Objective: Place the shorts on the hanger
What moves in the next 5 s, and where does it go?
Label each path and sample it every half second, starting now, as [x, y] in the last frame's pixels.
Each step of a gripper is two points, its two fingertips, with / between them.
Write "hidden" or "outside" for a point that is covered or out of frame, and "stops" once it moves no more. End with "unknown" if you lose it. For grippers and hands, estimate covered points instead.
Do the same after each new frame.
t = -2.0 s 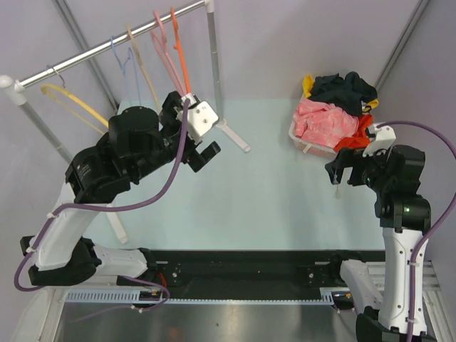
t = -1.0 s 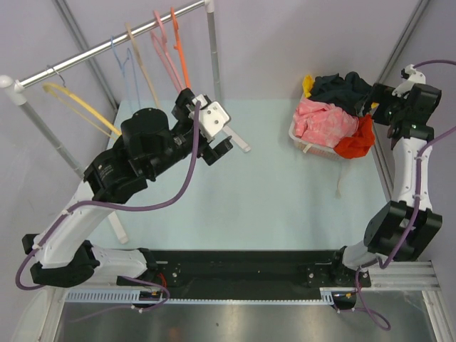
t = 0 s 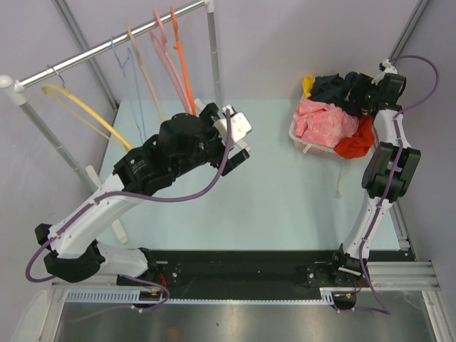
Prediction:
dark navy shorts: [343, 93] [348, 88] [363, 74] [380, 65] [361, 103] [306, 171] [286, 196] stops
robot's left gripper: [223, 124]/[242, 152] [226, 127]/[244, 155] [223, 125]/[243, 152] [218, 111]/[243, 136] [221, 108]/[243, 139] [235, 179]/[239, 211] [223, 211]/[223, 241] [238, 210]/[237, 238] [244, 186]/[245, 212] [260, 160]/[264, 183] [270, 161]/[272, 181]
robot's right gripper: [344, 94]/[360, 100] [355, 88]/[355, 88] [380, 36]/[380, 36] outside outside [289, 122]/[289, 122] [249, 173]/[261, 162] [287, 174]/[301, 164] [297, 174]/[306, 167] [317, 166]/[317, 166] [317, 168]/[317, 168]

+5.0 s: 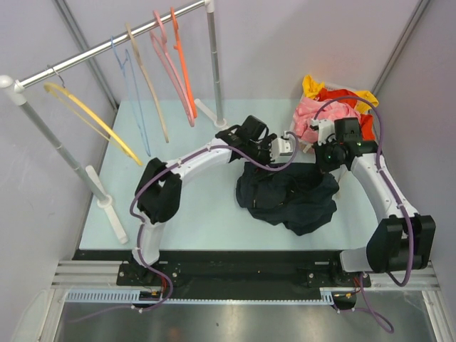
dark navy shorts: [288, 196] [287, 195] [295, 160] [278, 152] [263, 199] [258, 210] stops
robot's left gripper: [270, 160]/[273, 181] [252, 184]/[252, 184] [244, 137]/[244, 137] [219, 137]/[219, 137] [226, 172]/[226, 172] [215, 220]/[214, 227] [232, 180]/[229, 207] [183, 89]/[206, 122] [87, 52]/[129, 69] [77, 60]/[122, 80] [79, 67]/[124, 88]
robot's right gripper: [317, 168]/[317, 168] [333, 164]/[333, 164] [357, 112]/[357, 112] [366, 91]/[366, 91] [309, 147]/[309, 147] [291, 193]/[292, 192] [296, 183]/[313, 169] [277, 121]/[295, 108] [217, 96]/[229, 83] [189, 113]/[201, 102] [188, 112]/[191, 109]

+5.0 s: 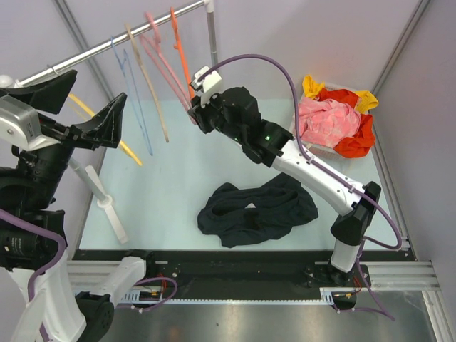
pink hanger: [167, 70] [156, 68] [162, 66] [178, 75] [214, 116] [237, 158] [247, 189] [254, 209] [256, 207] [256, 197] [257, 193]
orange hanger: [183, 63] [183, 61] [184, 61] [186, 61] [187, 59] [187, 57] [187, 56] [187, 55] [186, 53] stops
beige hanger: [148, 83] [133, 88] [138, 84] [138, 86] [134, 88] [135, 89] [137, 89] stops
robot's left gripper: [79, 67]/[124, 88] [81, 69]/[126, 90] [80, 68]/[125, 88] [91, 69]/[133, 87] [129, 87]/[161, 110] [196, 145]/[209, 171] [216, 177]/[223, 204] [214, 196]/[215, 210] [213, 208]/[213, 208] [216, 198]/[216, 198] [217, 196]/[217, 196]
robot's right gripper: [189, 111]/[191, 109] [194, 102]/[194, 102] [203, 93]/[203, 93] [228, 98]/[228, 98] [266, 143]/[266, 143] [304, 190]/[304, 190] [312, 214]/[312, 214] [309, 220]/[309, 220] [302, 229]/[310, 199] [276, 213]/[280, 181] [253, 196]/[253, 179]

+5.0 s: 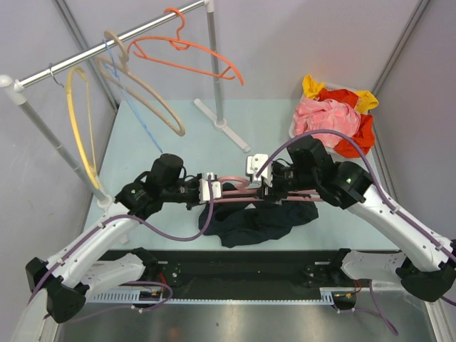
pink hanger: [256, 193] [258, 193] [282, 194] [283, 196] [275, 197] [272, 198] [270, 198] [268, 198] [269, 199] [267, 198] [264, 197]
robot's left gripper: [217, 196]/[217, 196] [217, 193]/[217, 200] [209, 187]/[212, 214] [214, 208]/[213, 231] [219, 207]/[216, 229] [216, 215]/[215, 224] [219, 213]/[219, 213] [224, 202]/[224, 204] [206, 193]/[208, 214] [219, 209]/[220, 219] [221, 210]/[221, 212]
robot's right gripper: [254, 196]/[255, 179] [246, 191]/[246, 191] [281, 189]/[281, 189] [285, 197]/[285, 197] [278, 195]/[278, 195] [273, 199]/[273, 199] [267, 198]/[267, 198] [258, 199]/[258, 199] [254, 200]/[254, 200] [252, 199]/[252, 199] [260, 204]/[261, 177]

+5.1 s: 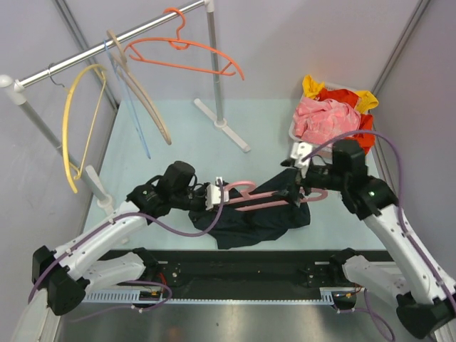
dark navy shorts: [254, 212] [254, 212] [254, 212] [253, 212] [251, 213] [251, 211] [253, 209] [251, 209] [253, 206] [256, 205] [268, 198]
pink hanger: [264, 197] [266, 219] [269, 224] [267, 218] [258, 200] [254, 191] [262, 188] [261, 186] [264, 179] [268, 176] [283, 167]
robot's left gripper: [219, 209]/[219, 211] [219, 215]/[219, 217] [221, 215]/[221, 217] [220, 213]/[220, 215] [210, 205]/[211, 207] [207, 202]/[207, 204] [217, 197]/[217, 199] [214, 195]/[214, 197] [220, 187]/[220, 189] [219, 187]/[220, 190] [215, 160]/[219, 183]
robot's right gripper: [272, 194]/[279, 166] [289, 176]/[299, 167] [282, 198]/[290, 191] [283, 208]/[289, 202] [300, 199]/[300, 199] [319, 194]/[319, 194] [313, 184]/[314, 183] [307, 179]/[320, 162] [280, 185]/[284, 168] [271, 182]/[271, 182] [292, 169]/[292, 169]

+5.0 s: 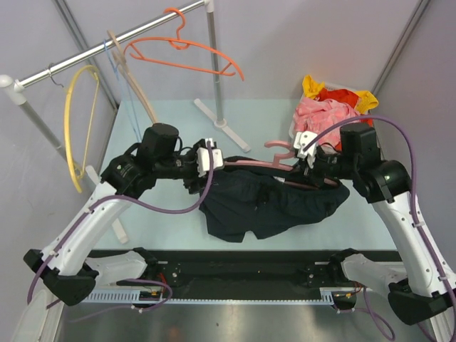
dark navy shorts: [267, 199] [277, 183] [290, 155] [280, 129] [238, 119] [231, 114] [208, 113] [227, 126] [237, 133] [235, 134] [234, 137]
pink hanger: [282, 167] [296, 150] [317, 118] [290, 90] [260, 83] [238, 75] [221, 79] [239, 90] [247, 97] [244, 101] [242, 105]
orange hanger: [185, 51] [185, 51] [185, 51] [183, 52] [175, 61] [176, 60] [149, 78] [143, 83] [145, 81] stops
robot's left gripper: [215, 162]/[218, 184] [227, 139]/[234, 165] [240, 130]/[247, 154] [217, 141]/[227, 165] [214, 147]/[223, 171] [214, 150]/[223, 173] [214, 154]/[222, 177] [221, 143]/[226, 160] [259, 141]/[258, 147] [266, 141]/[260, 146] [271, 142]/[264, 147]
robot's right gripper: [290, 170]/[290, 170] [302, 155]/[302, 155] [322, 127]/[322, 127] [291, 103]/[291, 103] [267, 93]/[267, 93] [244, 83]/[244, 83] [222, 94]/[222, 94] [253, 95]/[253, 95] [249, 111]/[249, 111] [245, 114]/[245, 114] [244, 120]/[244, 120]

